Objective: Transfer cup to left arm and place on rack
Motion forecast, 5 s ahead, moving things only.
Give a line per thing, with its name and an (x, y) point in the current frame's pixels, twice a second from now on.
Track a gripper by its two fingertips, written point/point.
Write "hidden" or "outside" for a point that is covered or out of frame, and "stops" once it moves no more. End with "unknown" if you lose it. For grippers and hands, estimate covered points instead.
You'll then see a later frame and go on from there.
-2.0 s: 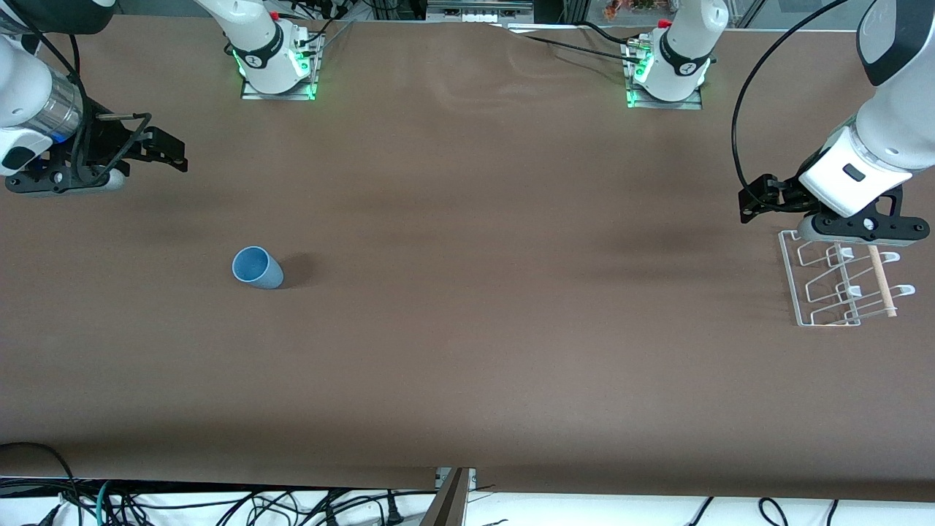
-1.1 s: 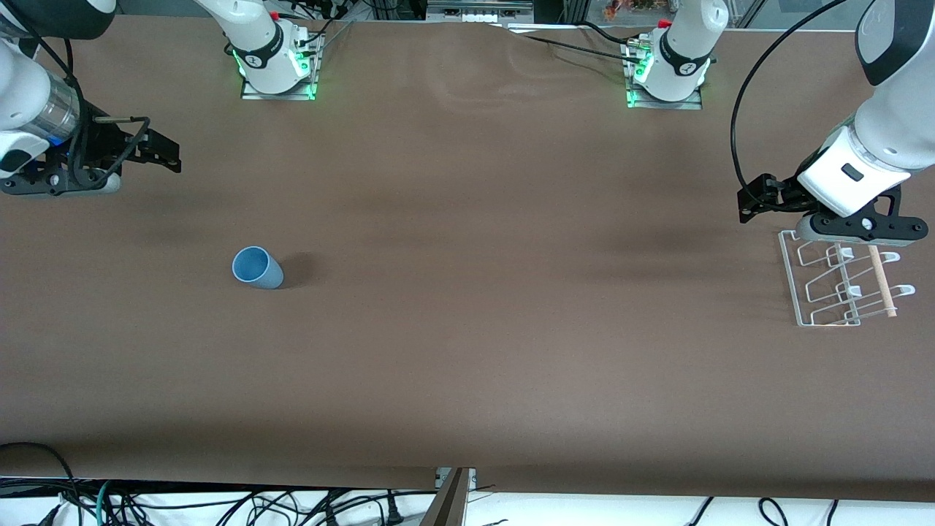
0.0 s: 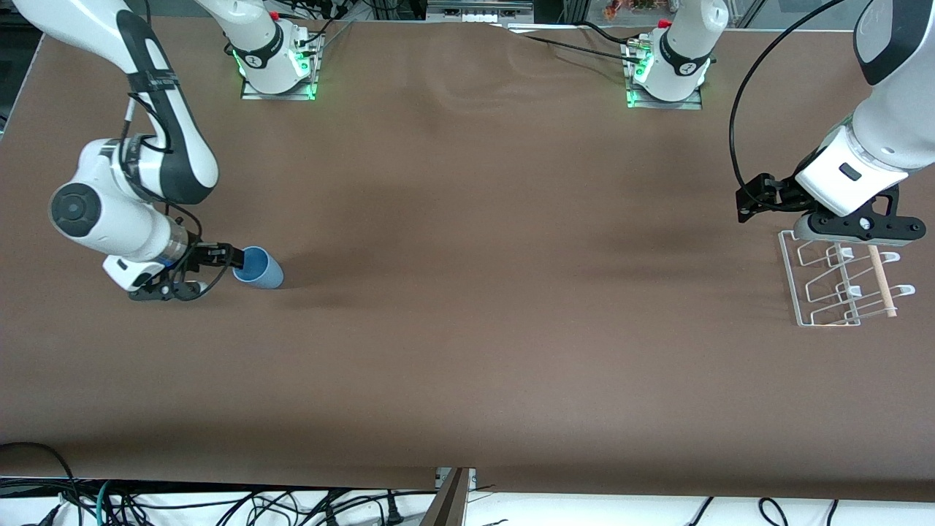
blue plastic cup: (257, 267) (258, 267) (262, 266) (314, 254) (395, 225) (481, 190) (563, 156) stops
robot's left gripper: (742, 216)/(801, 221) (742, 216)/(801, 221) (739, 216)/(798, 221) (739, 216)/(798, 221) (729, 214)/(786, 220) (675, 173)/(721, 203) (644, 142)/(665, 199) (583, 141)/(593, 200) (567, 142)/(574, 199) (568, 144)/(571, 191) (569, 146)/(571, 191)
robot's right gripper: (197, 267)/(237, 265) (213, 264)/(245, 262) (239, 265)/(241, 265) (280, 254)/(283, 255) (405, 210)/(407, 211) (525, 158)/(528, 159) (541, 146)/(543, 147) stops

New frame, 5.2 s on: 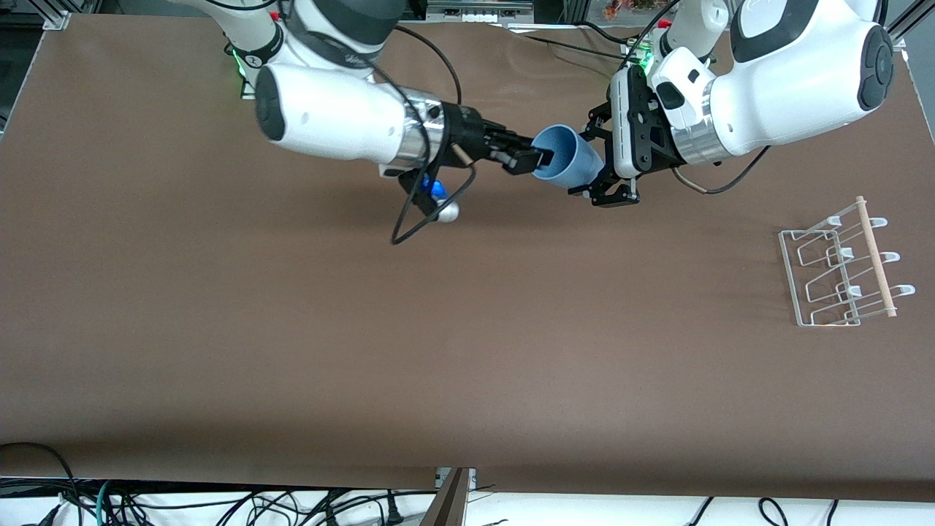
blue plastic cup: (567, 156) (589, 153) (684, 186) (780, 219) (847, 235) (885, 254) (901, 264) (895, 268) hidden hidden hidden
robot's left gripper: (570, 146)/(572, 191) (595, 141)/(596, 187) (705, 165)/(713, 207) (819, 194)/(837, 233) (845, 215)/(863, 253) (891, 236)/(907, 276) (896, 250)/(920, 285) (888, 253)/(909, 286) (897, 262)/(917, 296) (884, 265)/(903, 297) (881, 261)/(907, 300)
robot's right gripper: (536, 148)/(549, 157) (431, 165)/(459, 198) (248, 201)/(282, 227) (154, 200)/(198, 215) (113, 165)/(168, 170) (112, 152)/(169, 156) (118, 153)/(175, 156) (127, 155)/(184, 156) stops

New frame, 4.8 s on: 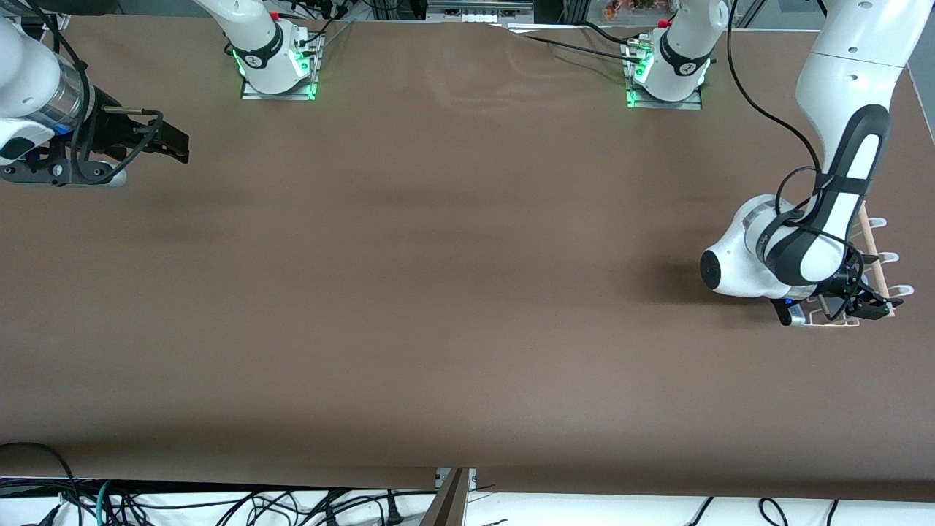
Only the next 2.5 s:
robot's left gripper: (880, 261)/(904, 301) (868, 252)/(907, 287) (834, 243)/(890, 268) (814, 247)/(874, 274) (786, 219)/(848, 230) (764, 210)/(823, 215)

